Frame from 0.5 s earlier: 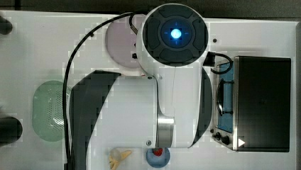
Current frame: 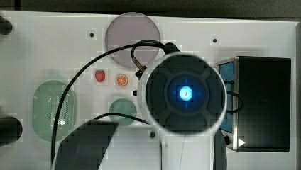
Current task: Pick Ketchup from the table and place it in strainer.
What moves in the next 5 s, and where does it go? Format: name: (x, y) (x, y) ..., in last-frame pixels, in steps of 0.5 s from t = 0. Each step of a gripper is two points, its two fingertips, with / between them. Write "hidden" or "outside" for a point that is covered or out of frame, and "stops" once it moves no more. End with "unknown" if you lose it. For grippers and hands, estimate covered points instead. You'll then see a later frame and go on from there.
red ketchup bottle: hidden hidden hidden (149, 95) (149, 95) (150, 95) (150, 94) (146, 85) (136, 79) (94, 94) (52, 108)
gripper: (171, 108)/(148, 82) (166, 101)/(145, 81) (165, 107)/(142, 101) (163, 104)/(141, 105) (160, 99)/(141, 102) (160, 101)/(142, 104) (157, 99)/(143, 102) (159, 104)/(145, 107) (140, 86)/(121, 89) (85, 105)/(66, 108) (52, 119)/(33, 119)

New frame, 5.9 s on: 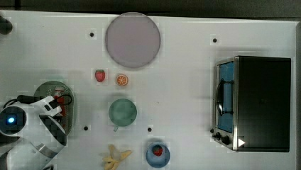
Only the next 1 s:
gripper: (59, 119)/(36, 117) (65, 114)/(39, 101) (112, 105)/(87, 83)

